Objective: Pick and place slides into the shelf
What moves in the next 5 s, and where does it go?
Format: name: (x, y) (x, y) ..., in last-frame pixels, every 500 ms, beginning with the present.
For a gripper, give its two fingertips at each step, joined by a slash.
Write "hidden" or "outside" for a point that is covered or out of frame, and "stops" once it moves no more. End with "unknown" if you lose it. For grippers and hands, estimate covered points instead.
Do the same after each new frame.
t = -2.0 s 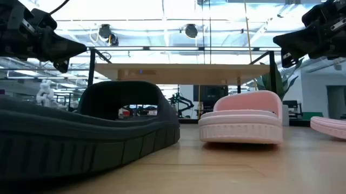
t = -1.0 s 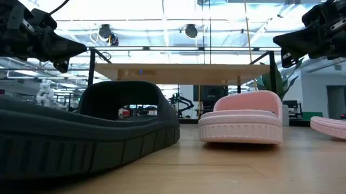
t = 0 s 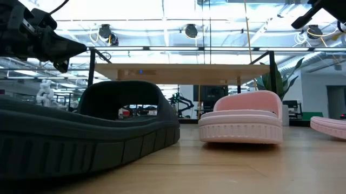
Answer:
robot's left gripper: (86, 50)/(86, 49) outside outside outside outside outside outside outside outside outside outside

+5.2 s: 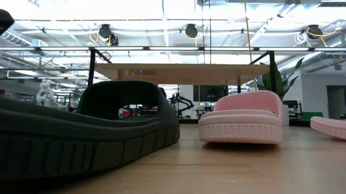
black slide sandal: hidden hidden (43, 11) (97, 7) (166, 2) (153, 9) (146, 24) (126, 38) (116, 37) (121, 38) (125, 42)
robot's left gripper: outside outside outside outside outside outside (152, 20)/(152, 20) (134, 36)/(134, 36) (124, 34)/(124, 34) (131, 34)/(131, 34) (135, 41)/(135, 41)

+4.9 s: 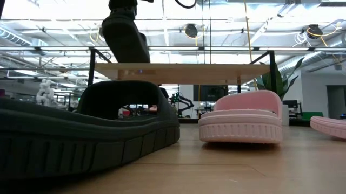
black slide sandal: (126, 41) (123, 44) (125, 46) (125, 47) (124, 50) (121, 52) (122, 53) (122, 53) stops
robot's left gripper: (134, 39)/(134, 39) (132, 46)/(132, 46) (133, 46)/(133, 46) (134, 47)/(134, 47) (132, 52)/(132, 52) (133, 55)/(133, 55) (133, 56)/(133, 56) (131, 56)/(131, 56) (131, 56)/(131, 56) (131, 57)/(131, 58) (132, 57)/(130, 60)

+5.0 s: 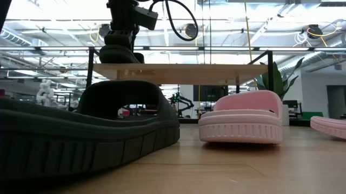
black slide sandal: (89, 131) (89, 131) (89, 131) (89, 131) (89, 131) (89, 131) (89, 128) (99, 100) (137, 28) hidden hidden
robot's left gripper: (132, 57)/(130, 60) (132, 50)/(128, 56) (133, 22)/(131, 24) outside outside (137, 56)/(119, 57) (124, 87)/(107, 96) (119, 102)/(116, 106) outside outside outside

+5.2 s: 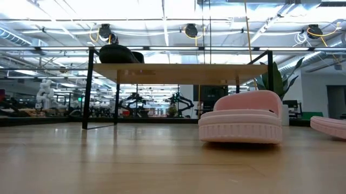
black slide sandal: hidden hidden (162, 2) (162, 6) (157, 24) (157, 36) (160, 42) (160, 48) (160, 50) stops
robot's left gripper: outside outside outside (161, 2)/(161, 2) (157, 25)/(157, 25) (155, 34)/(155, 34) (156, 49)/(156, 49) (158, 52)/(158, 52) (159, 57)/(159, 57) (156, 57)/(156, 57) (156, 58)/(156, 58)

